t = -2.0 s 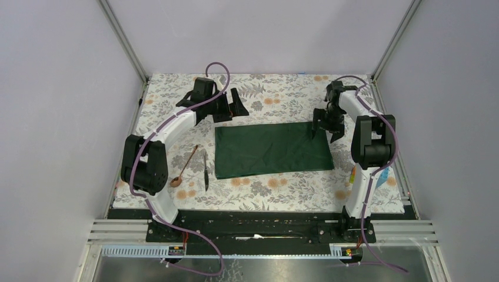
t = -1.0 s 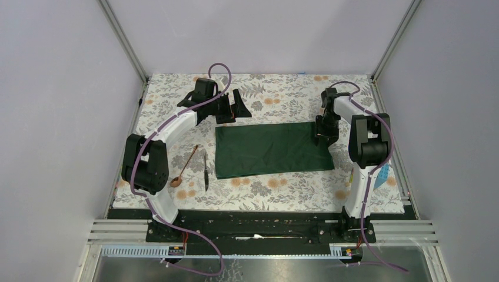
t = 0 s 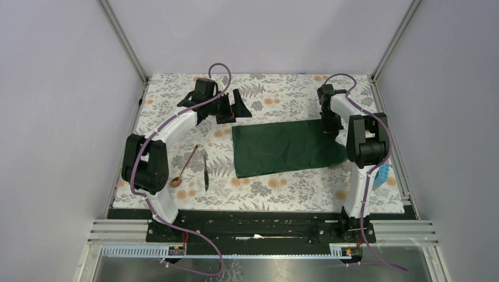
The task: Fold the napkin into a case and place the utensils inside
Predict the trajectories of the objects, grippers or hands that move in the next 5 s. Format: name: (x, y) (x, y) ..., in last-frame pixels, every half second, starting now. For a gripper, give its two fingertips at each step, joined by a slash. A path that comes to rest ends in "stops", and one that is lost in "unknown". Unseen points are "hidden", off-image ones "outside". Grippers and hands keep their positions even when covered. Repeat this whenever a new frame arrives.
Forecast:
dark green napkin: (288, 147) (265, 150) (261, 150) (257, 151) (255, 151) (254, 151) (253, 152) (253, 152) (253, 152) (251, 152) (249, 152)
robot's left gripper: (236, 120)/(251, 115) (230, 117)/(246, 112) (225, 115)/(241, 109) (225, 115)/(240, 109) (225, 115)/(240, 109) (225, 115)/(240, 109) (225, 115)/(240, 109) (223, 112)/(238, 106) (214, 119)/(230, 114) (209, 128)/(226, 123) (203, 130)/(221, 124)
robot's right gripper: (334, 139)/(334, 139) (285, 142)/(285, 142) (257, 149)/(257, 149) (249, 144)/(249, 144) (245, 147)/(245, 147) (242, 148)/(242, 148) (238, 148)/(246, 149) (238, 137)/(252, 139) (242, 134)/(255, 135) (240, 134)/(251, 136) (212, 131)/(222, 135)

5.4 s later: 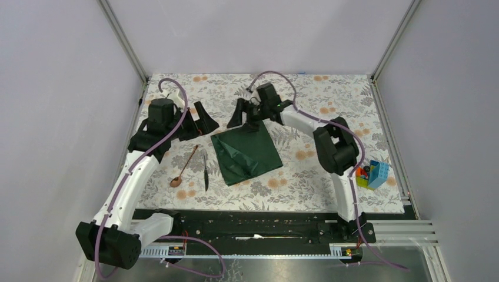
dark green napkin: (246, 152) (246, 152) (246, 152) (246, 152) (246, 152) (245, 153) (244, 154) (244, 154) (251, 152) (260, 146) (267, 139)
robot's left gripper: (199, 130)/(218, 124) (211, 144)/(226, 137) (213, 145)/(228, 137) (212, 144)/(228, 136) (212, 143)/(227, 135) (205, 138)/(222, 130) (211, 136)/(227, 129) (212, 127)/(229, 121) (211, 124)/(229, 119) (217, 138)/(233, 131) (229, 136)/(243, 131)
robot's right gripper: (227, 128)/(239, 132) (246, 155)/(257, 158) (246, 155)/(255, 160) (248, 159)/(258, 163) (243, 164)/(253, 167) (222, 178)/(234, 177) (265, 160)/(278, 162) (273, 166)/(282, 170) (276, 166)/(276, 166) (301, 138)/(302, 137) (287, 127)/(305, 125)

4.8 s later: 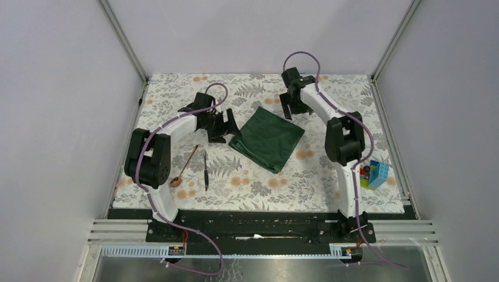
dark green napkin: (267, 139) (267, 139) (268, 146) (268, 148) stops
robot's left gripper: (226, 141)/(241, 135) (231, 136)/(242, 134) (237, 162)/(244, 158) (237, 159)/(244, 155) (242, 164)/(248, 160) (244, 166)/(249, 164) (242, 170)/(249, 167) (245, 168)/(245, 168) (241, 166)/(241, 166) (237, 167)/(237, 167) (238, 169)/(238, 169)
robot's right gripper: (293, 119)/(310, 114) (284, 150)/(301, 152) (285, 153)/(301, 155) (290, 157)/(306, 161) (290, 159)/(305, 163) (291, 158)/(306, 163) (292, 159)/(304, 163) (292, 162)/(302, 165) (292, 164)/(300, 167) (292, 164)/(299, 166) (289, 165)/(294, 167)

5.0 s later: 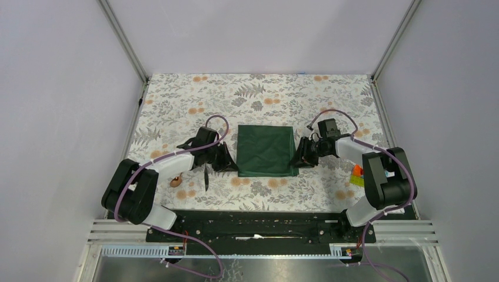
dark green napkin: (267, 151) (267, 151) (267, 151) (267, 152) (269, 154) (272, 156) (273, 157) (273, 158) stops
robot's left gripper: (238, 169)/(238, 169) (238, 170)/(238, 170) (237, 170)/(239, 169) (232, 173)/(240, 169) (239, 166)/(246, 163) (244, 169)/(251, 167) (249, 171)/(256, 169) (250, 170)/(259, 168) (249, 182)/(255, 180) (250, 177)/(258, 174) (251, 182)/(259, 180)
robot's right gripper: (289, 164)/(294, 166) (289, 168)/(292, 170) (289, 170)/(290, 171) (292, 172)/(292, 172) (296, 173)/(296, 173) (299, 175)/(299, 175) (301, 174)/(301, 174) (302, 175)/(302, 175) (304, 175)/(304, 175) (305, 173)/(309, 174) (298, 173)/(303, 175)

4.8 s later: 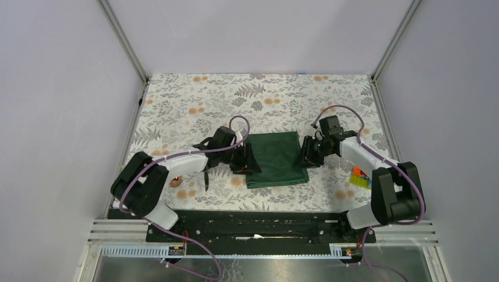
robot's left gripper: (253, 173)/(261, 171) (252, 169)/(265, 167) (252, 145)/(263, 140) (245, 142)/(256, 136) (250, 138)/(259, 131) (244, 133)/(256, 128) (248, 165)/(257, 162) (250, 172)/(258, 169) (250, 185)/(257, 183) (253, 171)/(262, 170) (253, 172)/(262, 171)
robot's right gripper: (295, 164)/(300, 167) (295, 159)/(308, 164) (279, 135)/(290, 140) (283, 131)/(294, 137) (279, 126)/(289, 133) (288, 126)/(302, 132) (244, 136)/(253, 144) (242, 146)/(249, 155) (241, 146)/(248, 155) (241, 146)/(248, 155) (236, 145)/(244, 153)

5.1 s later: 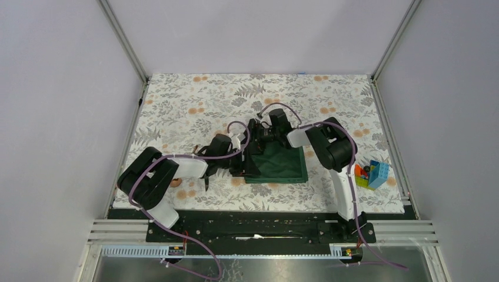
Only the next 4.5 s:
robot's left gripper: (252, 174)/(261, 173) (252, 175)/(259, 174) (252, 173)/(261, 172) (250, 162)/(258, 160) (246, 173)/(251, 171) (246, 179)/(250, 178) stops
robot's right gripper: (235, 144)/(243, 153) (233, 132)/(240, 140) (261, 120)/(275, 126) (302, 174)/(309, 178) (301, 174)/(306, 177) (300, 177)/(304, 180) stops

